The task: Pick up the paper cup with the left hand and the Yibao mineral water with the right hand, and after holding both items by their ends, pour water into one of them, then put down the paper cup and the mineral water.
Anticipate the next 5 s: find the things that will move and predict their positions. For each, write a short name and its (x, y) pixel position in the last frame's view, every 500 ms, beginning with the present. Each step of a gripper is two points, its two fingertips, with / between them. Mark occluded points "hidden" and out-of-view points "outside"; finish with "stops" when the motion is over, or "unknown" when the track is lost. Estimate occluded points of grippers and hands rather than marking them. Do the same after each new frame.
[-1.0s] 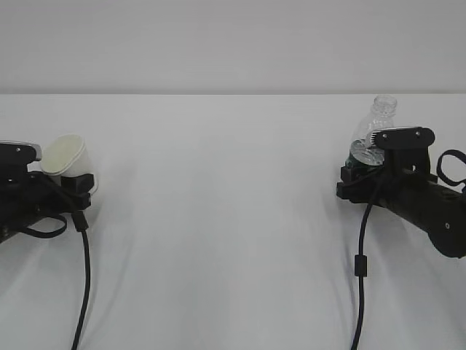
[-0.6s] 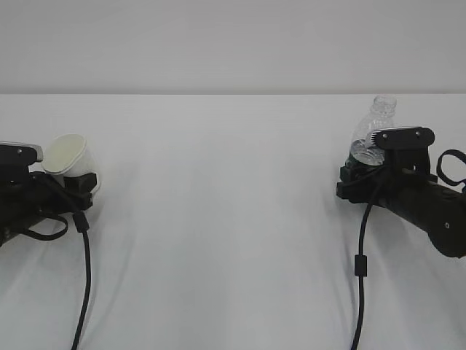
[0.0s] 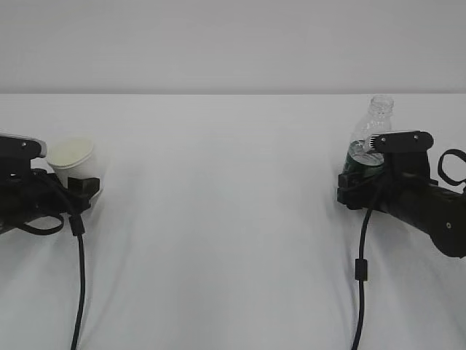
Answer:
robot's left gripper: (65, 180)/(93, 183) (56, 195)/(85, 199) (39, 189)/(70, 194) outside/(28, 141) outside outside outside outside stops
robot's right gripper: (343, 183)/(376, 179) (353, 174)/(388, 170) (373, 174)/(411, 169) (398, 149)/(442, 141) (443, 126)/outside outside outside outside stops

